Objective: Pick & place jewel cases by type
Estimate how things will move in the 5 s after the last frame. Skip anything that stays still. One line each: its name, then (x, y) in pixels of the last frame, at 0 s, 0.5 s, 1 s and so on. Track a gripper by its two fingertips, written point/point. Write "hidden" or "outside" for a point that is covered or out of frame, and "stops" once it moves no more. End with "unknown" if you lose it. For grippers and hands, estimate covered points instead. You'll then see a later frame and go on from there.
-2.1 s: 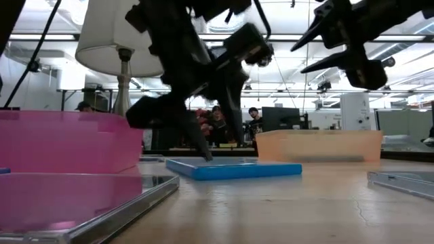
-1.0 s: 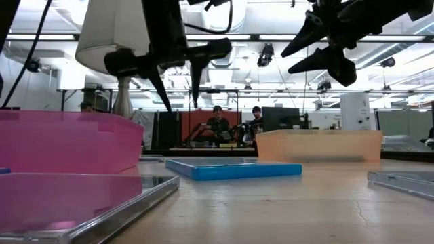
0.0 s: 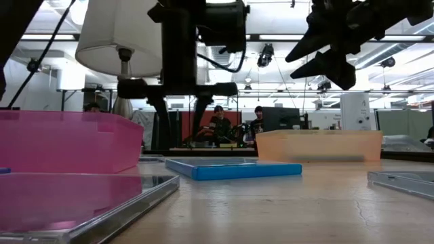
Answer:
blue plastic disc case: (231, 168) (231, 168) (245, 169) (262, 169) (279, 169) (285, 169) stops
robot's left gripper: (173, 142)/(191, 141) (172, 155)/(191, 156) (194, 162)/(214, 160) (225, 160)/(243, 155) (243, 131)/(263, 125) (239, 128)/(260, 121) (226, 112)/(260, 99) (200, 81)/(230, 65) (190, 98)/(213, 73) (215, 103)/(238, 80) (217, 138)/(244, 116)
robot's right gripper: (287, 64)/(291, 77) (299, 76)/(302, 89) (301, 78)/(303, 90) (298, 79)/(300, 91) (320, 108)/(328, 117) (331, 115)/(345, 128) (327, 113)/(343, 128) (320, 111)/(337, 125) (310, 103)/(327, 119) (309, 105)/(324, 124) (323, 118)/(339, 138)

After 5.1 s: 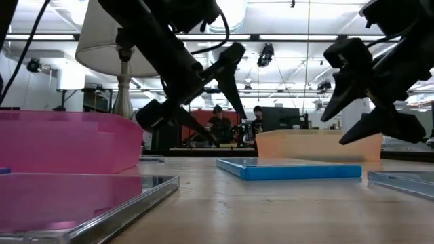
blue plastic disc case: (285, 169) (285, 169) (285, 169) (285, 169) (285, 169) (290, 169) (292, 147) (289, 145) (290, 138) (290, 122) (286, 99)
robot's left gripper: (218, 142)/(244, 119) (209, 151)/(239, 129) (210, 150)/(240, 127) (208, 152)/(237, 130) (211, 158)/(239, 134) (230, 173)/(257, 146) (267, 149)/(289, 118) (265, 149)/(286, 122) (269, 144)/(278, 131) (271, 140)/(277, 133) (273, 97)/(274, 95)
robot's right gripper: (323, 122)/(340, 142) (315, 149)/(333, 169) (328, 153)/(341, 166) (342, 165)/(342, 165) (341, 165)/(341, 165) (338, 165)/(338, 165) (331, 170)/(331, 170) (329, 169)/(329, 169) (330, 169)/(330, 169) (329, 167)/(329, 167) (319, 117)/(319, 118)

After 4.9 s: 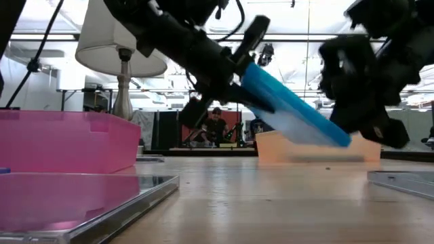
blue plastic disc case: (290, 108) (270, 60) (250, 12) hidden hidden hidden (288, 1) (291, 15) (317, 62) (321, 90) (319, 110)
robot's left gripper: (275, 106)/(276, 104) (268, 47)/(269, 45) (256, 9)/(256, 7) outside outside outside outside (234, 2)/outside (221, 2)/outside stops
robot's right gripper: (325, 138)/(325, 138) (309, 21)/(310, 33) outside/(309, 4) outside/(296, 9) outside/(297, 4) outside outside outside/(315, 2) (340, 52)/(341, 53) (332, 81)/(333, 83) (326, 111)/(327, 112)

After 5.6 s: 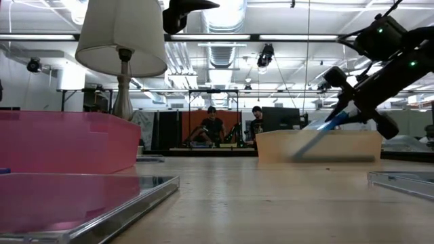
blue plastic disc case: (317, 135) (316, 141) (317, 155) stops
robot's left gripper: (220, 3)/outside (220, 2)/outside (220, 1)/outside (220, 1)/outside outside outside outside outside outside outside outside
robot's right gripper: (326, 123)/(329, 126) (313, 100)/(324, 111) (312, 77)/(327, 88) (302, 41)/(313, 55) (299, 15)/(305, 36) outside outside outside outside outside outside

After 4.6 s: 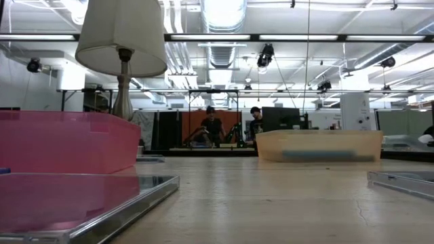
clear jewel case: (58, 202) (58, 202) (58, 202) (59, 202) (83, 199) (122, 192) (170, 184) (188, 180) stops
robot's left gripper: outside outside outside outside outside/(31, 144) (112, 172)/(161, 139) (165, 167)/(208, 141) (203, 161)/(239, 139) (199, 143)/(240, 112) (110, 153)/(159, 125) (120, 133)/(156, 110)
robot's right gripper: outside outside outside outside outside outside outside (315, 34)/(336, 66) (311, 32)/(331, 67) (312, 42)/(338, 81) (263, 56)/(294, 96)

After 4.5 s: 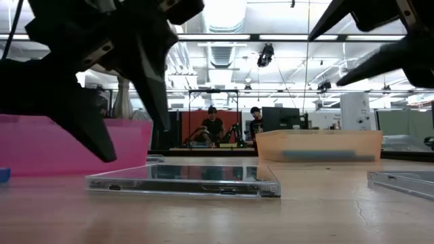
clear jewel case: (188, 180) (188, 180) (188, 180) (188, 180) (188, 180) (188, 180) (190, 180) (197, 180) (201, 181) (215, 180) (216, 177)
robot's left gripper: (110, 153)/(159, 125) (120, 133)/(156, 110) (102, 138)/(111, 135) (68, 124)/(68, 124) (93, 157)/(93, 157) (112, 167)/(112, 167) (112, 177)/(112, 177) (115, 179)/(115, 179) (117, 180)/(117, 180) (127, 176)/(128, 176) (129, 174)/(129, 174)
robot's right gripper: (312, 42)/(338, 81) (263, 56)/(294, 96) (265, 65)/(296, 104) (274, 72)/(304, 110) (285, 95)/(314, 129) (283, 109)/(316, 142) (264, 114)/(302, 146) (243, 149)/(284, 176) (253, 154)/(296, 178) (255, 155)/(299, 179) (254, 149)/(297, 173)

